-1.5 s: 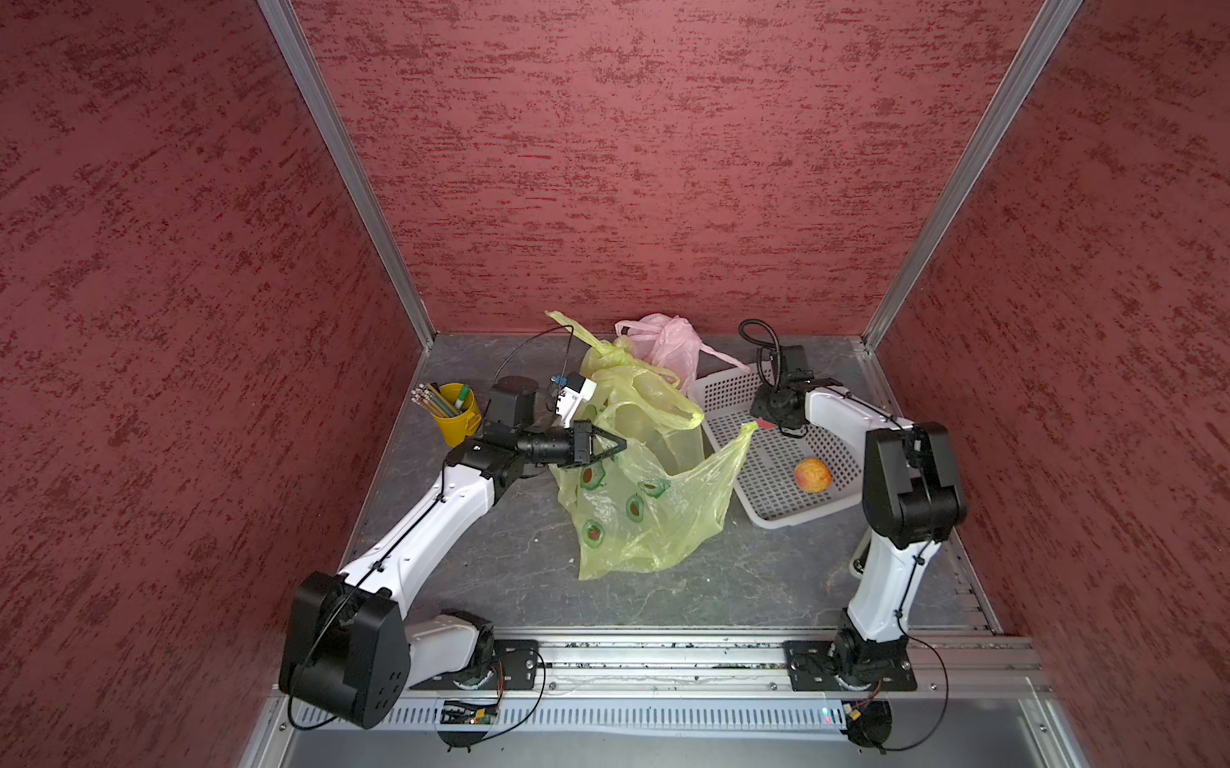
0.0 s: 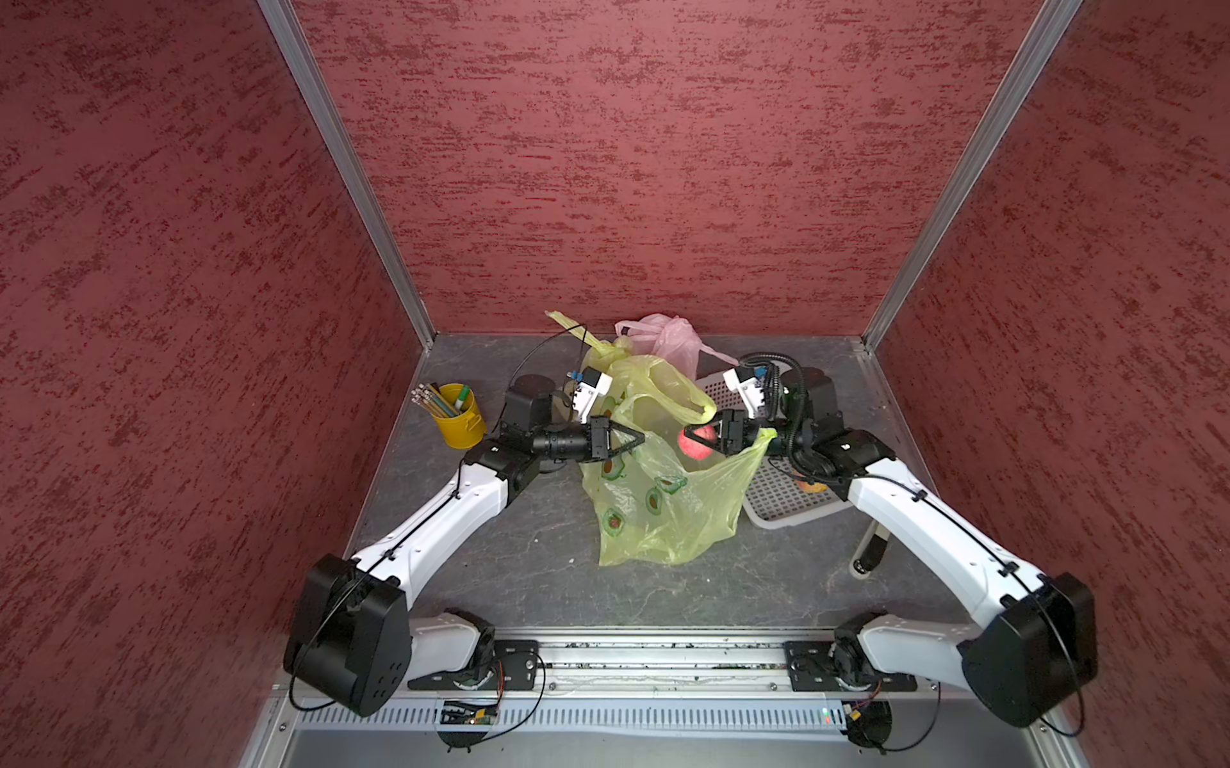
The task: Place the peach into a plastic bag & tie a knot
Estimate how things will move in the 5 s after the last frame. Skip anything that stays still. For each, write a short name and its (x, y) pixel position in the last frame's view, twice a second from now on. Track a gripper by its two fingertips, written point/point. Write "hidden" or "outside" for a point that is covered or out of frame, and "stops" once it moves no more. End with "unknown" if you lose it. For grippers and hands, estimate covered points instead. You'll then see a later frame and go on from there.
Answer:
pink peach: (698, 442) (630, 501) (617, 515) stops
orange peach: (811, 474) (811, 474) (811, 474) (806, 469) (799, 463) (719, 490) (654, 514) (646, 523) stops
robot's right gripper: (684, 433)/(695, 438) (697, 429)/(721, 437) (785, 444)/(828, 459) (789, 467)/(833, 482) (783, 452)/(807, 461) (697, 431)/(714, 435) (684, 439)/(707, 445) (725, 431)/(753, 431) (715, 431)/(735, 435) (696, 434)/(706, 437) (686, 374)/(686, 374)

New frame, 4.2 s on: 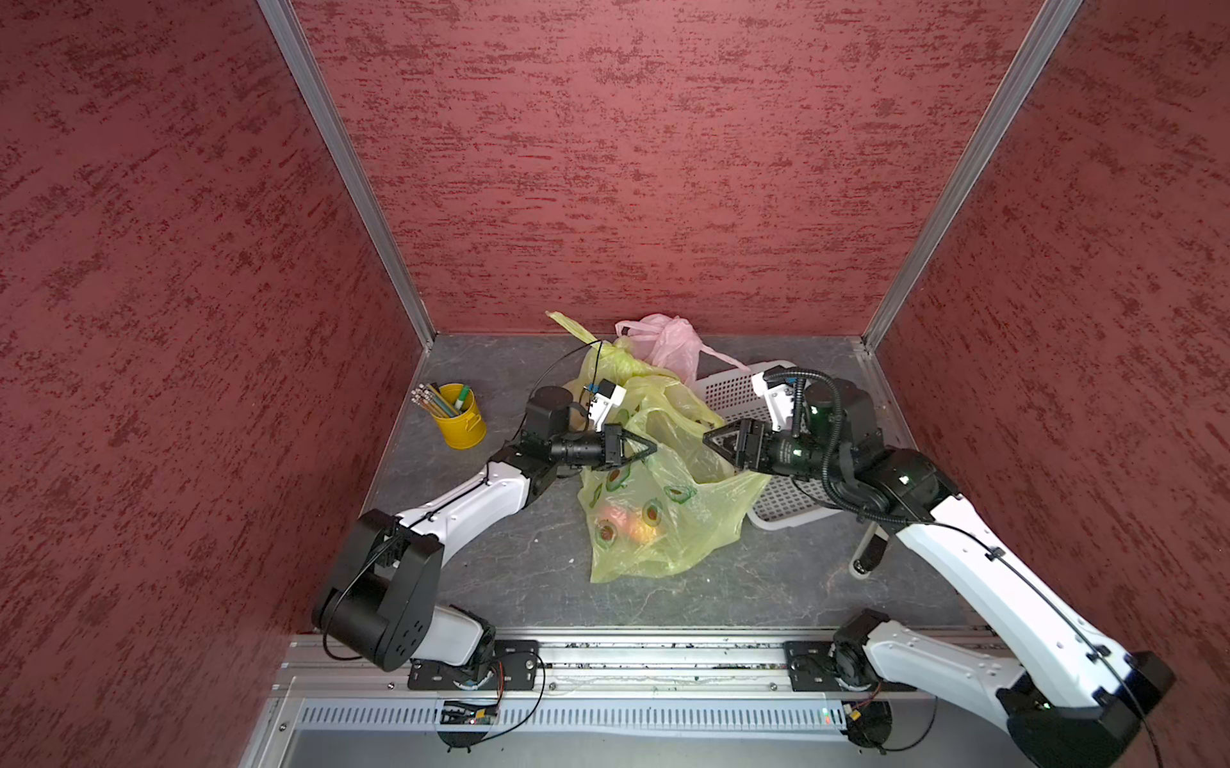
yellow-green avocado-print plastic bag: (665, 497) (665, 497) (662, 483) (662, 475) (657, 451) (655, 457) (644, 473) (645, 482) (631, 484) (617, 486) (620, 479)
pink peach: (611, 518) (611, 518) (620, 513) (614, 498) (599, 465) (596, 473) (598, 494) (597, 497) (586, 504) (574, 512) (588, 511)
orange peach: (642, 528) (642, 528) (645, 528) (644, 504) (624, 475) (620, 484) (619, 505) (619, 509) (611, 512) (603, 515) (617, 508)
robot's left gripper: (656, 449)/(656, 449) (655, 451)/(655, 451) (595, 423)/(623, 436) (623, 370)/(663, 408) (629, 340)/(665, 364) (590, 376)/(639, 405) (601, 338)/(651, 374) (618, 333)/(655, 355) (620, 357)/(621, 357) (584, 372)/(584, 372) (579, 375)/(579, 375)
robot's right gripper: (703, 439)/(721, 444) (699, 415)/(699, 415) (669, 360)/(669, 360) (639, 372)/(639, 372) (631, 376)/(631, 376) (632, 366)/(632, 366) (625, 367)/(625, 367) (625, 373)/(625, 373) (633, 366)/(638, 365) (691, 416)/(722, 416) (685, 415)/(710, 416)

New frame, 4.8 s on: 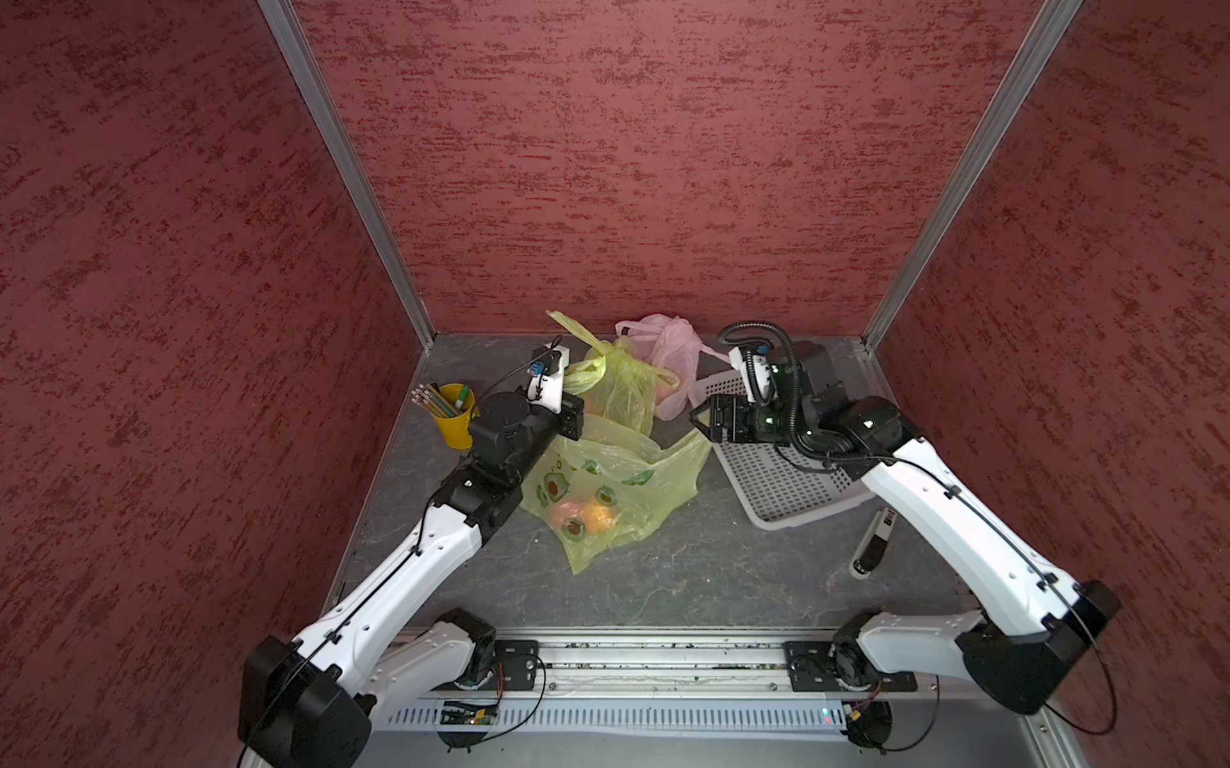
yellow-green avocado-print plastic bag: (609, 488) (637, 467) (665, 445) (659, 470) (642, 486) (653, 482) (659, 481) (659, 482) (659, 480) (634, 489) (621, 492)
pink peach: (567, 516) (619, 502) (671, 488) (659, 499) (636, 515) (646, 518) (646, 518) (646, 518) (646, 520) (630, 532) (623, 540)
orange peach: (598, 516) (645, 495) (692, 474) (678, 495) (655, 520) (663, 520) (666, 519) (667, 518) (667, 520) (655, 528) (650, 534)
robot's left gripper: (580, 373)/(580, 373) (581, 384)/(581, 384) (626, 434)/(626, 434) (645, 425)/(646, 425) (633, 430)/(650, 435) (628, 428)/(628, 428) (626, 423)/(626, 423) (624, 422)/(630, 424) (571, 421)/(596, 436) (582, 391)/(587, 409) (608, 417)/(604, 431)
robot's right gripper: (690, 417)/(726, 418) (692, 393)/(692, 393) (650, 368)/(650, 368) (621, 407)/(621, 407) (627, 398)/(627, 398) (636, 393)/(661, 375) (593, 372)/(627, 360) (603, 375)/(608, 374) (594, 384)/(594, 384) (584, 390)/(584, 390) (584, 395)/(584, 395)

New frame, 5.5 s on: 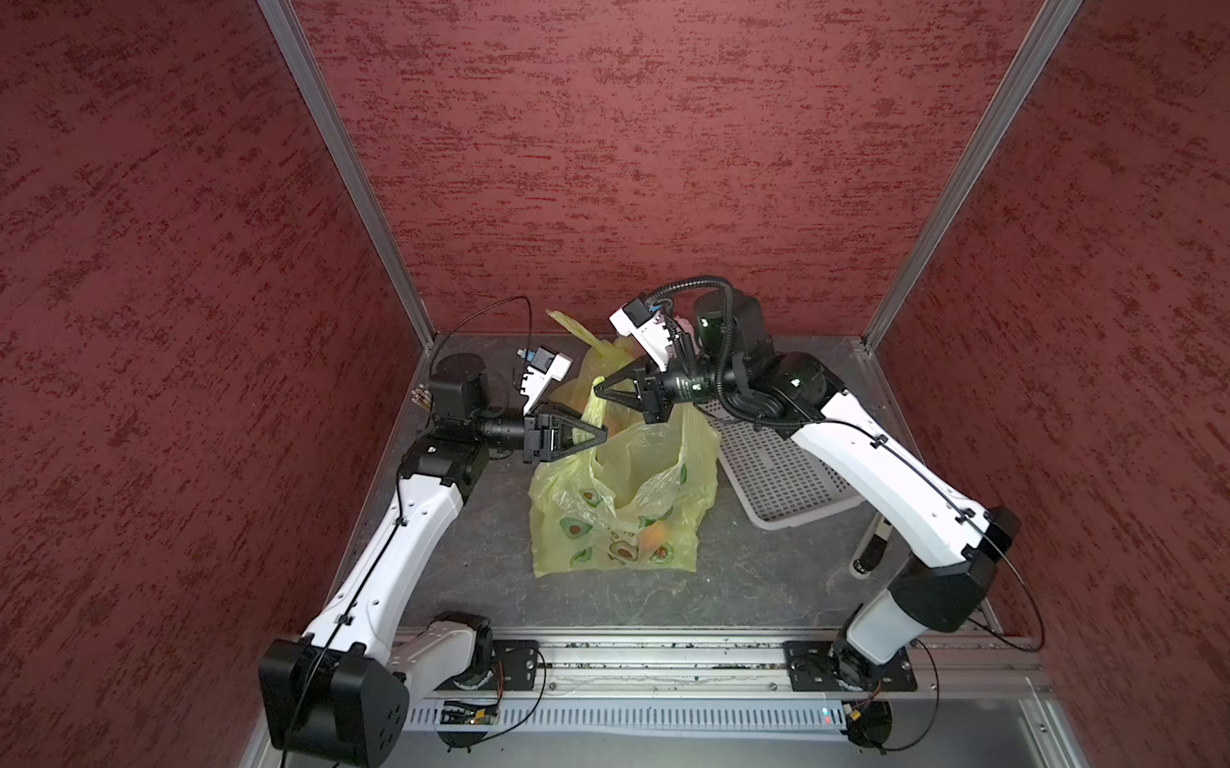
yellow-green avocado-print plastic bag: (621, 490) (621, 488) (621, 488) (621, 488) (625, 460) (633, 453) (640, 461) stops
pink peach: (625, 543) (627, 543) (628, 543) (629, 542) (635, 506) (638, 487) stops
orange peach: (652, 538) (653, 536) (653, 536) (653, 534) (663, 501) (670, 484) (661, 476) (658, 476) (663, 483) (671, 492) (673, 495)
robot's left gripper: (606, 432)/(605, 437) (606, 431)/(606, 431) (607, 429)/(607, 429) (606, 429)/(606, 429) (606, 409)/(606, 409) (622, 402)/(622, 402) (640, 414)/(645, 416) (643, 421)/(650, 430) (642, 422)/(648, 431) (641, 416)/(645, 424) (638, 416)/(642, 422)
robot's right gripper: (598, 389)/(598, 389) (606, 382)/(616, 373) (661, 353)/(696, 346) (663, 359)/(677, 356) (667, 348)/(667, 348) (644, 380)/(644, 380) (625, 395)/(625, 395) stops

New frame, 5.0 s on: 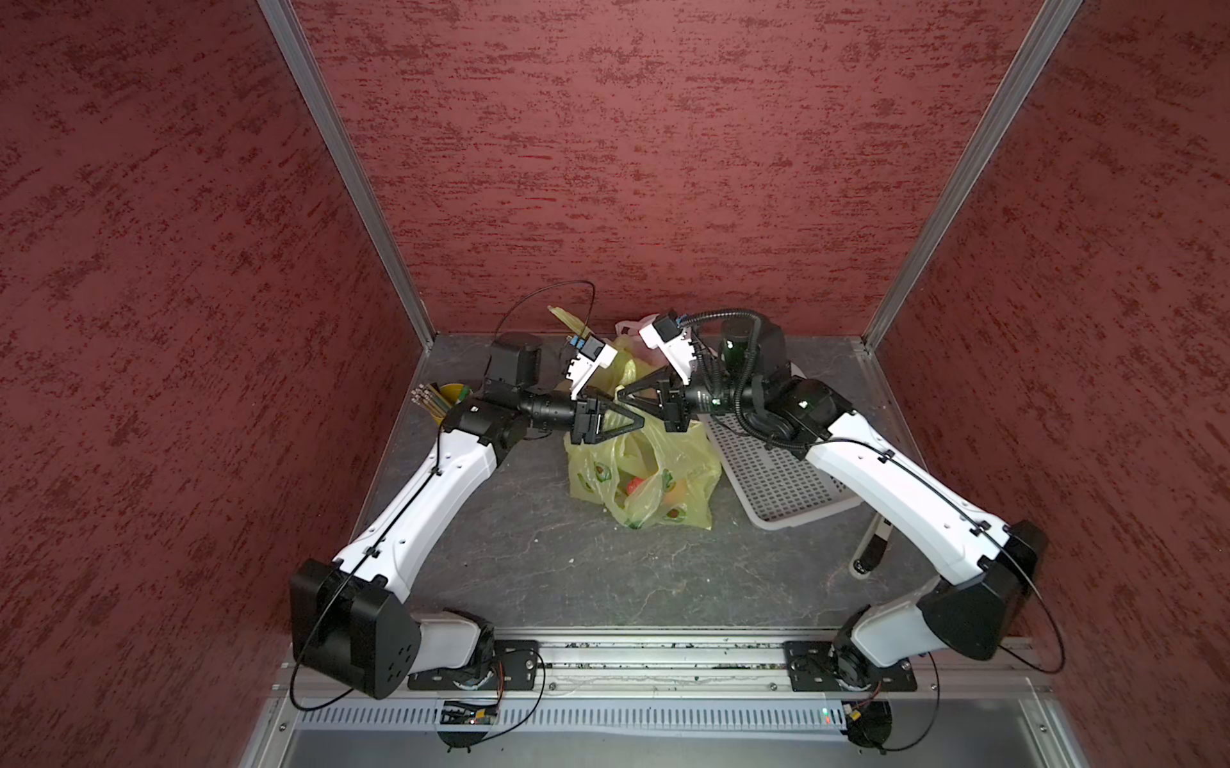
robot's right gripper: (618, 397)/(618, 397) (614, 397)/(614, 397) (614, 396)/(614, 396) (619, 395)/(626, 386) (623, 366)/(637, 361) (616, 383)/(619, 382) (625, 377)/(625, 377) (637, 368)/(637, 368) (620, 364)/(634, 360) (614, 374)/(616, 373) (626, 368)/(626, 368)

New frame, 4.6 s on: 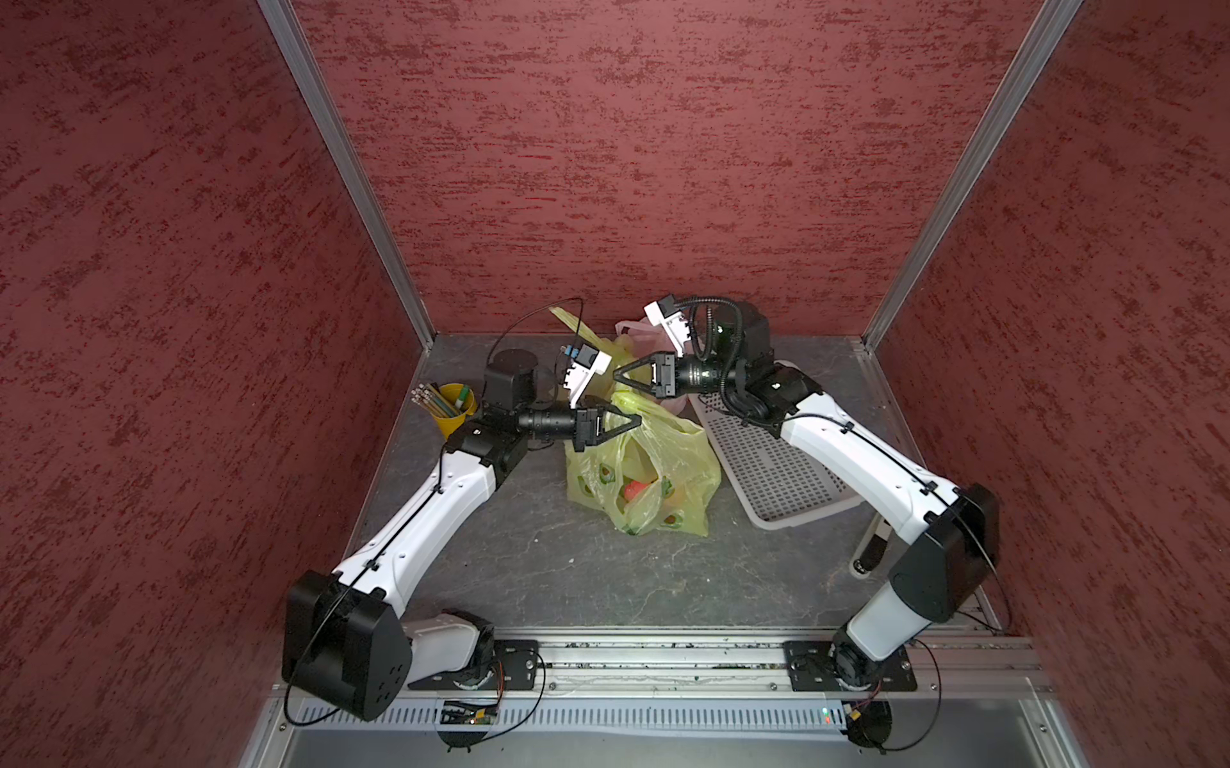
robot's left gripper: (640, 420)/(640, 420) (636, 409)/(637, 410) (634, 413)/(634, 413) (635, 412)/(635, 412) (633, 425)/(633, 425) (625, 438)/(625, 438) (615, 451)/(627, 451) (618, 452)/(630, 452) (622, 441)/(629, 439) stops
robot's right gripper: (616, 374)/(616, 374) (628, 367)/(628, 367) (641, 368)/(641, 368) (644, 420)/(644, 420) (627, 453)/(627, 453) (622, 455)/(622, 455) (626, 451)/(626, 451) (623, 449)/(623, 449) (620, 453)/(620, 453) stops

